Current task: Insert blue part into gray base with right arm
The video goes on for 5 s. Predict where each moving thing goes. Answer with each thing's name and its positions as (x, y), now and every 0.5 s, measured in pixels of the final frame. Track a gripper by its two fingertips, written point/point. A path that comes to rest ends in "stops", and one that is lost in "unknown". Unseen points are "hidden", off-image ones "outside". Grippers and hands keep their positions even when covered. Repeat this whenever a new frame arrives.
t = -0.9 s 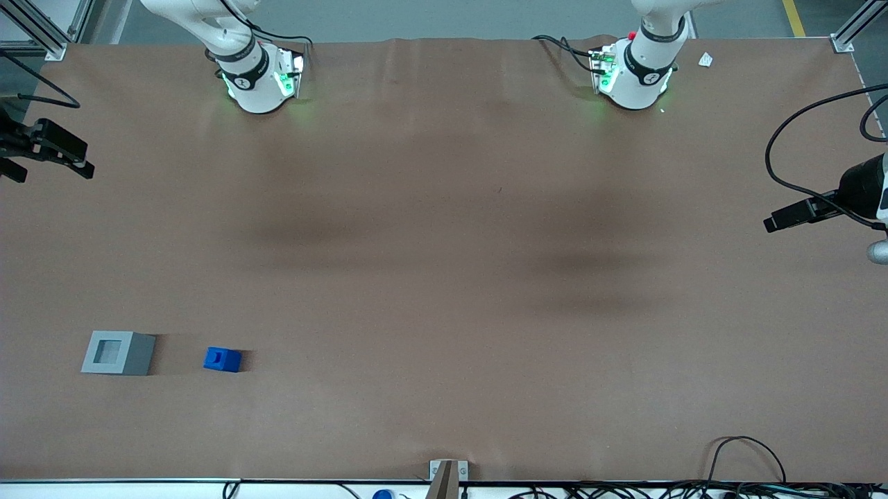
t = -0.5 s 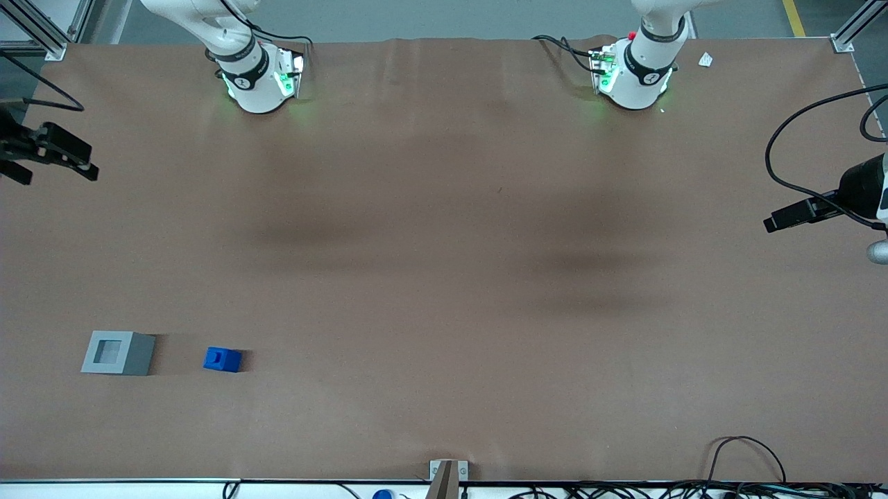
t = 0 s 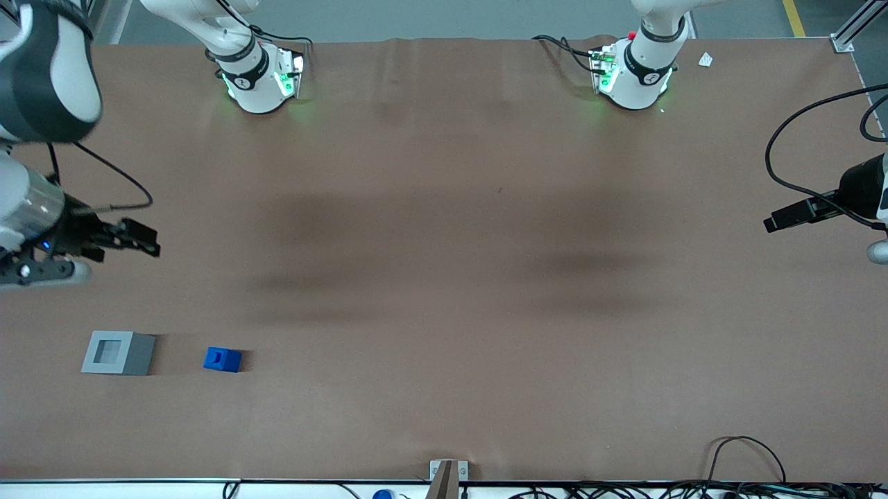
small blue block: (222, 359) (222, 359) (222, 359) (222, 359) (222, 359) (222, 359) (223, 358) (204, 356) (151, 351) (98, 347) (100, 351)
gripper: (104, 254)/(155, 248) (149, 313)/(192, 316) (182, 347)/(221, 350) (192, 363)/(227, 366) (196, 366)/(228, 369) (205, 364)/(232, 368) (212, 365)/(231, 367) (199, 355)/(219, 357) (117, 347)/(138, 347) (75, 352)/(98, 352) (80, 356)/(101, 357)

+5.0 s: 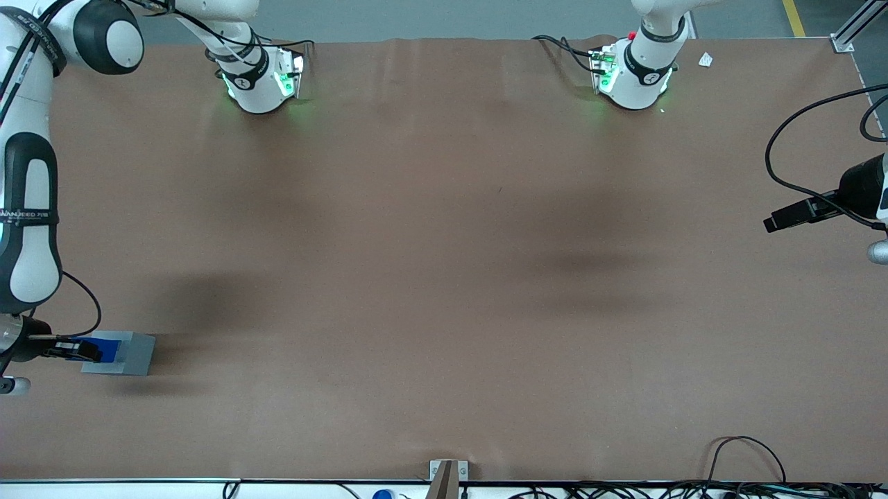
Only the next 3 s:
gripper: (80, 356)/(101, 357) (82, 357)/(102, 358) (81, 354)/(101, 356) (84, 354)/(104, 356) (84, 355)/(105, 356) (81, 356)/(114, 357) (57, 344)/(101, 343)

